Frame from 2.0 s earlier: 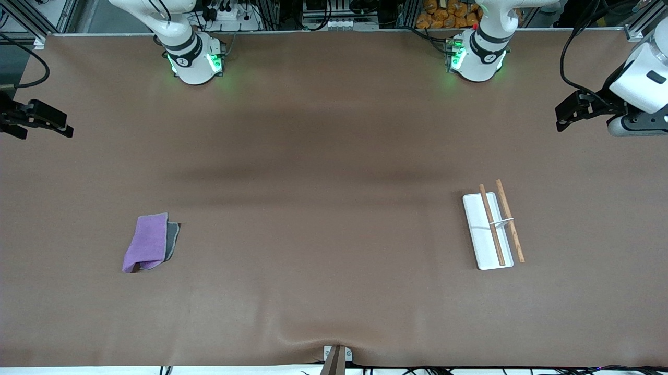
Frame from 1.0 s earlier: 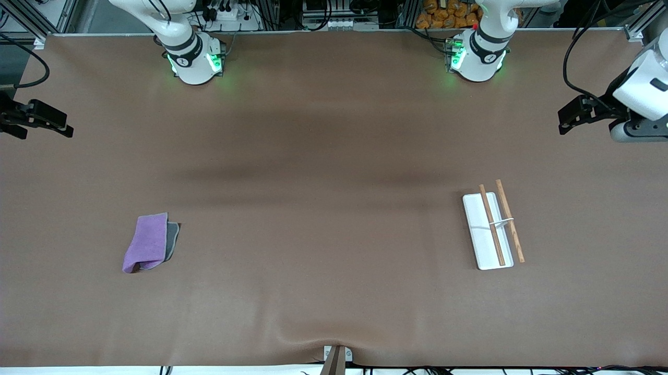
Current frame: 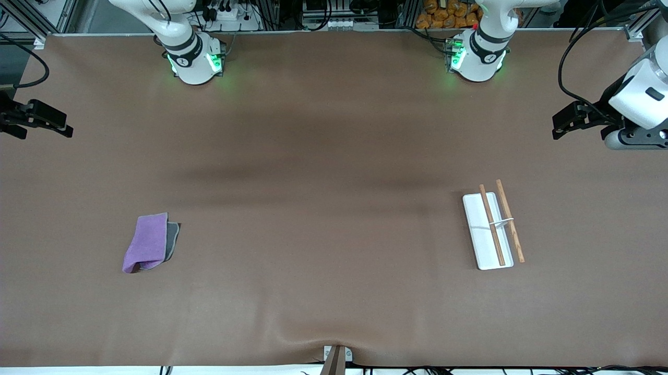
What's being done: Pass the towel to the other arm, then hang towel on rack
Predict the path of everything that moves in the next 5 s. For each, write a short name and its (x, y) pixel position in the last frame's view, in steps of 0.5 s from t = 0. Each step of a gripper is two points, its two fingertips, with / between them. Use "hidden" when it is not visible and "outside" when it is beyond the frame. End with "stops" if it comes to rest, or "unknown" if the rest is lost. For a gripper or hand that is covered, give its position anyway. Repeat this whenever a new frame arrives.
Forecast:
robot's left gripper: (555, 136)/(600, 136) (555, 136)/(600, 136) (555, 136)/(599, 136) (555, 136)/(599, 136) (560, 124)/(606, 124) (568, 116)/(614, 115) (554, 129)/(599, 130) (522, 151)/(562, 155) (462, 172)/(498, 174) (406, 183)/(439, 178) (395, 195)/(425, 187)
robot's right gripper: (28, 135)/(71, 133) (28, 135)/(70, 134) (24, 140)/(67, 139) (31, 158)/(73, 157) (47, 179)/(86, 178) (69, 218)/(103, 219) (77, 240)/(109, 241) (98, 246)/(128, 242) (110, 250)/(138, 246) (115, 257)/(142, 253) (120, 257)/(145, 254)

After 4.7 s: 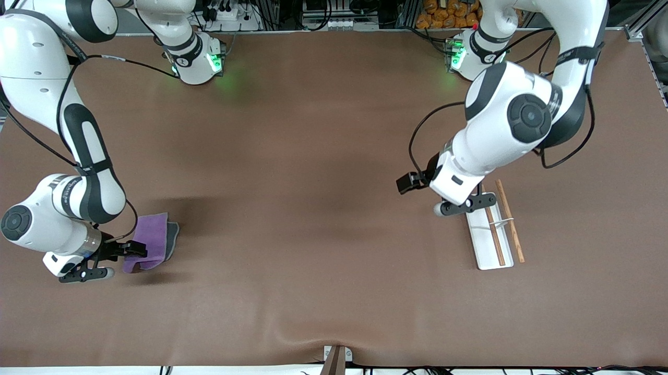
purple and grey towel: (150, 243) (150, 243) (150, 243) (147, 249) (153, 253) (191, 243) (239, 232) (287, 214) (331, 202) (342, 202) (342, 206)
robot's left gripper: (401, 191)/(433, 185) (393, 196)/(422, 187) (392, 198)/(421, 187) (383, 200)/(411, 188) (382, 202)/(409, 189) (378, 201)/(404, 188) (368, 209)/(389, 191) (358, 219)/(373, 196) (356, 222)/(367, 200) (357, 219)/(367, 195) (356, 207)/(362, 194)
robot's right gripper: (116, 258)/(144, 254) (123, 257)/(145, 254) (134, 257)/(139, 256) (136, 260)/(136, 260) (141, 255)/(141, 255) (184, 244)/(185, 244) (233, 232)/(234, 232) (285, 212)/(285, 212) (333, 196)/(334, 197) (342, 200)/(343, 200) (343, 203)/(344, 203)

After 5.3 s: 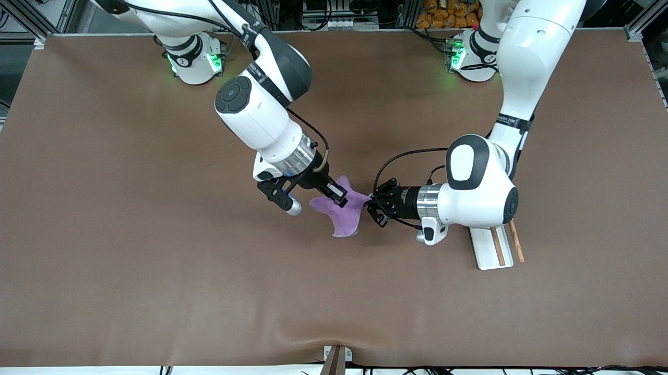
purple and grey towel: (342, 207) (375, 215) (407, 222) (440, 227) (475, 229) (498, 229) (507, 227) (501, 228) stops
robot's left gripper: (359, 202)/(360, 201) (378, 207)/(378, 206) (426, 210)/(427, 209) (455, 213)/(456, 213) (492, 222)/(493, 222) (533, 217)/(534, 217) (550, 215)/(552, 215) (560, 220)/(582, 216) (593, 203)/(632, 202) (612, 165)/(657, 164) (609, 146)/(656, 145)
robot's right gripper: (343, 203)/(344, 203) (341, 203)/(343, 205) (327, 198)/(348, 213) (292, 204)/(320, 217) (235, 211)/(266, 219) (182, 223)/(215, 224) (120, 230)/(154, 224) (76, 190)/(114, 181) (59, 143)/(101, 134) (37, 127)/(83, 120) (24, 129)/(72, 123)

